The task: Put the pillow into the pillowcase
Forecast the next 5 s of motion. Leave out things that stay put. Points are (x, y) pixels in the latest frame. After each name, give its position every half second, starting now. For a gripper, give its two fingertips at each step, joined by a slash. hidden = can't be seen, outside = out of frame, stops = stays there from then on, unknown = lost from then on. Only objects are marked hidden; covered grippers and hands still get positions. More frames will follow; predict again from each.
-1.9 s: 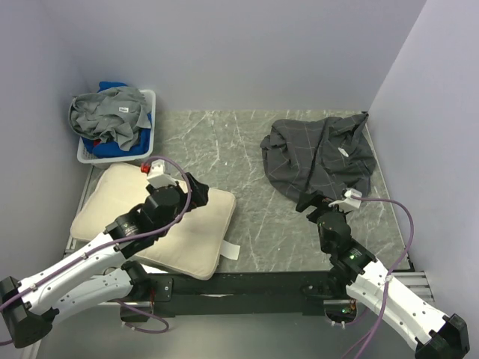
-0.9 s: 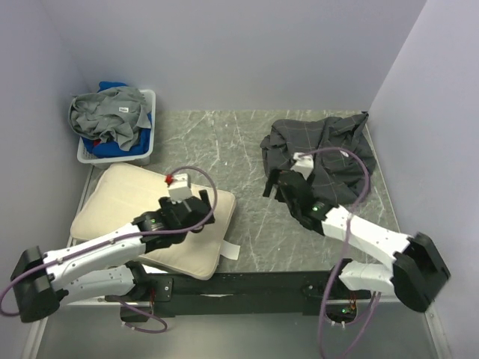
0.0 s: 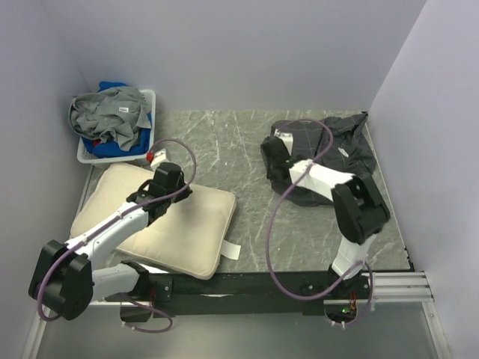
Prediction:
dark grey checked pillowcase: (320, 158) (315, 176) (315, 177) (315, 177) (320, 172) (318, 175) (315, 178) (314, 178) (299, 164) (278, 152) (266, 129)
robot's left gripper: (188, 187)/(188, 187) (209, 176)/(225, 173) (247, 189)/(263, 191) (266, 173)/(266, 173) (220, 126)/(220, 126) (251, 175)/(267, 174) (244, 184)/(256, 183) (245, 179)/(245, 179) (233, 146)/(233, 146) (203, 102)/(203, 102) (175, 54)/(175, 54)
robot's right gripper: (275, 174)/(275, 174) (282, 217)/(282, 217) (278, 215)/(293, 218) (285, 213)/(285, 213) (308, 181)/(308, 181) (304, 198)/(313, 201) (280, 203)/(298, 205) (266, 217)/(288, 220) (280, 195)/(280, 195) (305, 164)/(305, 164) (329, 104)/(329, 104)

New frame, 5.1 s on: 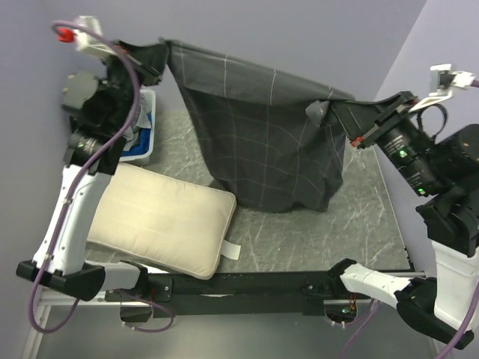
dark grey checked pillowcase: (264, 126) (242, 109) (223, 103) (178, 106) (255, 158) (288, 191) (289, 204) (287, 204) (290, 194) (288, 167) (289, 162)
robot's left gripper: (167, 42)/(167, 42) outside outside (76, 28)/(76, 28) (269, 169)/(269, 169) (317, 212)/(323, 215) (256, 165)/(273, 162) (215, 168)/(233, 164) (239, 166)/(239, 166) (188, 114)/(193, 110) (216, 160)/(230, 155)
robot's right gripper: (333, 98)/(333, 98) (342, 67)/(342, 67) (316, 48)/(316, 48) (266, 10)/(266, 10) (340, 93)/(340, 93) (346, 125)/(362, 144) (306, 187)/(322, 203) (313, 161)/(327, 179) (318, 169)/(318, 169) (305, 105)/(319, 114) (309, 179)/(324, 190)

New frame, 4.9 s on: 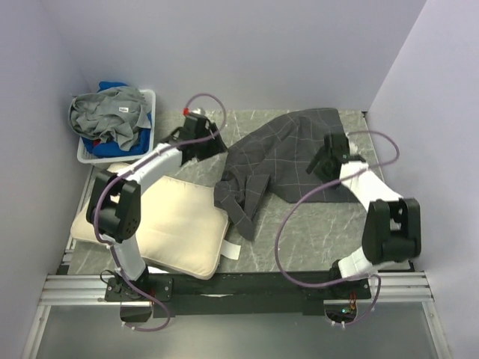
cream pillow: (156, 220) (156, 220) (156, 220) (156, 220) (156, 220) (156, 220) (156, 219) (149, 211) (136, 203) (137, 197) (138, 197)
dark grey checked pillowcase: (289, 162) (289, 162) (289, 164) (304, 173) (306, 174) (308, 174) (313, 174) (314, 175) (314, 175) (307, 176) (306, 177)
robot's left gripper: (212, 155)/(226, 149) (218, 167)/(231, 162) (222, 163)/(227, 162) (196, 161)/(217, 154) (172, 195)/(194, 184) (173, 201)/(194, 192) (199, 207)/(225, 206) (204, 197)/(204, 197) (179, 174)/(179, 174) (160, 158)/(160, 157) (161, 159)/(161, 159)
robot's right gripper: (309, 173)/(325, 184) (301, 190)/(313, 203) (329, 196)/(329, 196) (346, 192)/(350, 199) (244, 187)/(261, 184) (228, 198)/(230, 197) (268, 188)/(268, 188) (278, 206)/(278, 206) (264, 190)/(266, 190) (214, 210)/(230, 205) (219, 234)/(234, 225)

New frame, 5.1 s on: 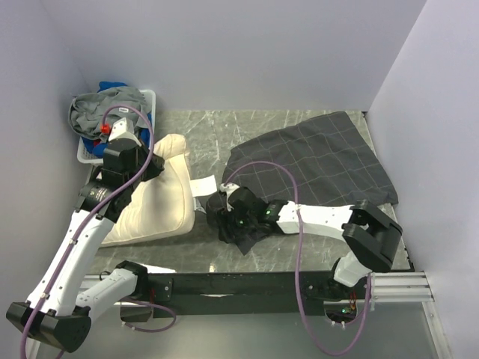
cream pillow: (138, 197) (137, 203) (153, 213) (150, 222) (148, 223) (146, 224) (147, 223) (150, 221) (168, 213) (186, 210) (187, 208)
robot's left gripper: (162, 159)/(162, 159) (170, 170)/(170, 170) (201, 193)/(201, 193) (201, 212)/(201, 212) (199, 213)/(199, 213) (195, 214)/(195, 214) (195, 214)/(195, 214) (201, 213)/(201, 213) (212, 192)/(212, 192) (235, 198)/(235, 198) (240, 199)/(240, 199)
robot's right gripper: (220, 237)/(235, 228) (251, 204)/(251, 204) (280, 198)/(280, 198) (286, 222)/(294, 224) (246, 165)/(261, 162) (234, 191)/(248, 183) (240, 191)/(242, 190) (262, 153)/(262, 153) (268, 162)/(268, 162) (264, 159)/(264, 159) (262, 155)/(262, 155)

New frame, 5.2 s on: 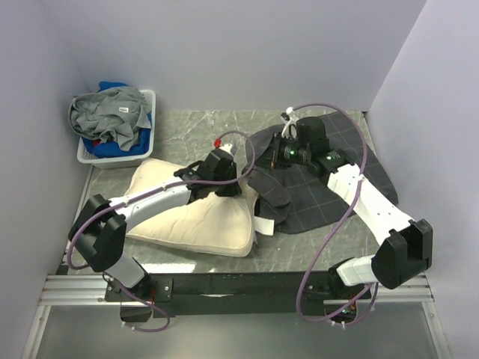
cream pillow: (187, 207) (189, 200) (190, 197) (190, 197) (190, 197) (190, 197) (190, 197) (191, 197) (194, 195) (197, 193) (199, 193)
robot's left gripper: (240, 191)/(240, 191) (235, 168)/(235, 168) (236, 170)/(236, 170) (236, 170)/(236, 170) (236, 169)/(236, 169) (236, 169)/(236, 169) (236, 168)/(236, 168) (236, 167)/(236, 167) (238, 163)/(238, 163) (237, 167)/(251, 160) (184, 168)/(205, 154)
robot's right gripper: (256, 162)/(256, 162) (250, 171)/(256, 171) (273, 194)/(293, 201) (277, 202)/(286, 207) (276, 203)/(289, 209) (275, 204)/(285, 208) (279, 208)/(279, 208) (286, 209)/(286, 209) (264, 208)/(264, 208) (251, 215)/(251, 215) (246, 197)/(260, 196)

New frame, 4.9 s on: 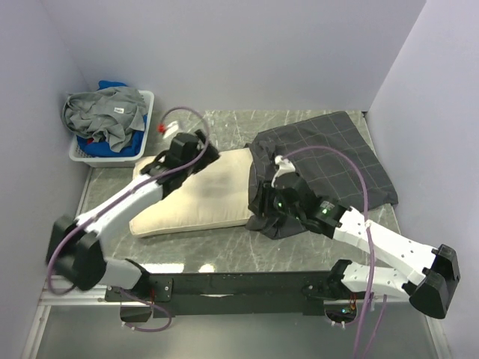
cream pillow: (198, 193) (202, 191) (210, 191) (231, 200) (232, 206) (235, 204) (226, 188) (244, 178) stops
dark grey checked pillowcase: (317, 173) (317, 173) (315, 176) (306, 187) (310, 191) (310, 186) (293, 154) (300, 147) stops
robot's left gripper: (196, 164)/(217, 151) (128, 206)/(143, 184) (151, 190)/(151, 190) (178, 197)/(178, 196) (165, 208)/(184, 193) (180, 204)/(180, 204) (170, 213)/(185, 201) (192, 201)/(218, 200) (206, 195)/(234, 201) (244, 197)/(264, 211) (246, 195)/(246, 195)
robot's right gripper: (249, 205)/(260, 205) (244, 155)/(262, 154) (252, 158)/(252, 158) (212, 168)/(212, 168) (241, 186)/(261, 182) (261, 223)/(264, 223) (244, 178)/(260, 178) (263, 202)/(282, 200) (275, 195)/(293, 197) (291, 183)/(309, 188) (283, 179)/(299, 184)

